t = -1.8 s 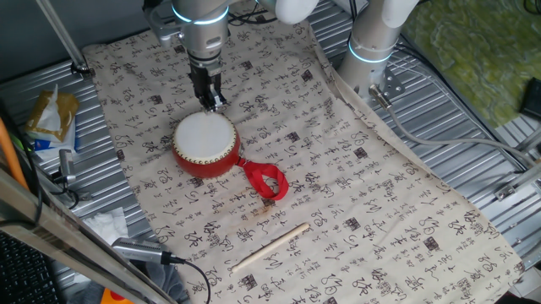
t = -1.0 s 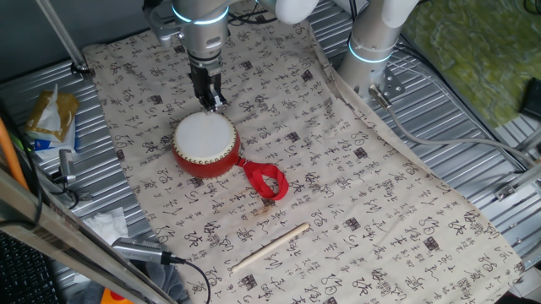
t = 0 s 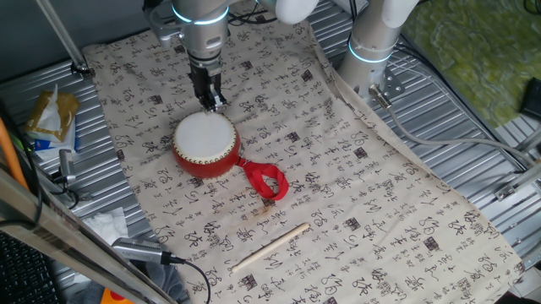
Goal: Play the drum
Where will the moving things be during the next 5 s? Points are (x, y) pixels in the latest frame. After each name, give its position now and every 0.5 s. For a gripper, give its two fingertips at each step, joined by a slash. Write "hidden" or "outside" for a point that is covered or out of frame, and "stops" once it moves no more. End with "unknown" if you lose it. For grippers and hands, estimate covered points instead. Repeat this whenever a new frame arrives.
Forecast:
gripper: (208, 113)/(208, 113) (208, 113)/(208, 113) (209, 114)/(209, 114) (209, 116)/(209, 116) (216, 137)/(216, 137) stops

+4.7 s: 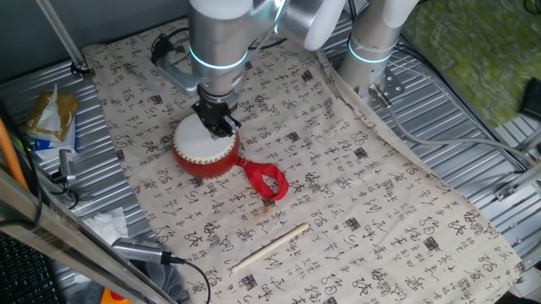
gripper: (215, 137)/(215, 137) (215, 138)/(215, 138) (220, 162)/(220, 162) (239, 197)/(239, 197) (257, 215)/(257, 215) (261, 218)/(261, 218) stops

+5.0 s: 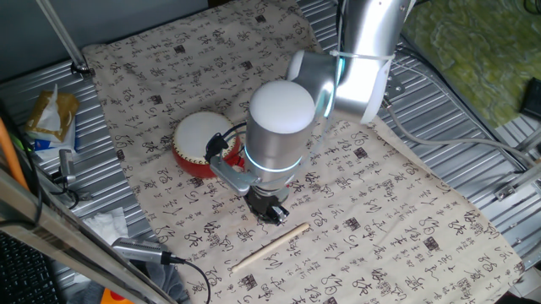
gripper: (262, 220)/(262, 220) (276, 233)/(276, 233) (290, 237)/(289, 237) (296, 244)/(291, 239) (297, 253)/(278, 232) (288, 252)/(273, 234) (284, 250)/(270, 233) (282, 247)/(273, 235) (283, 247)/(275, 235) (285, 249)/(276, 237) (284, 249)/(277, 239)

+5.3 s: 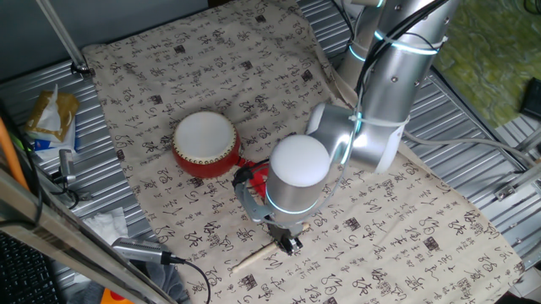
wooden drumstick: (271, 248) (270, 237) (273, 210) (276, 198) (276, 198) (276, 198) (276, 198) (276, 196) (276, 194) (274, 183) (268, 163)
gripper: (282, 246)/(279, 242) (280, 232)/(277, 228) (283, 195)/(280, 192) (286, 194)/(283, 191) (287, 194)/(283, 190) (287, 194)/(284, 190) (287, 194)/(284, 190) (287, 193)/(284, 190) (286, 193)/(283, 189) (283, 179)/(280, 175) (276, 158)/(273, 155)

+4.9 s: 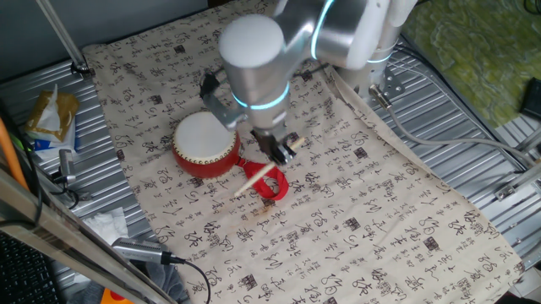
wooden drumstick: (270, 167) (260, 145) (251, 136) (250, 134) (250, 133) (250, 133) (250, 133) (249, 133) (249, 133) (247, 130) (243, 119)
gripper: (278, 161)/(274, 158) (266, 142)/(263, 139) (258, 130)/(255, 128) (256, 130)/(253, 127) (257, 129)/(254, 126) (258, 129)/(255, 126) (258, 129)/(255, 126) (258, 129)/(255, 126) (257, 129)/(255, 126) (255, 126)/(252, 122) (250, 115)/(248, 112)

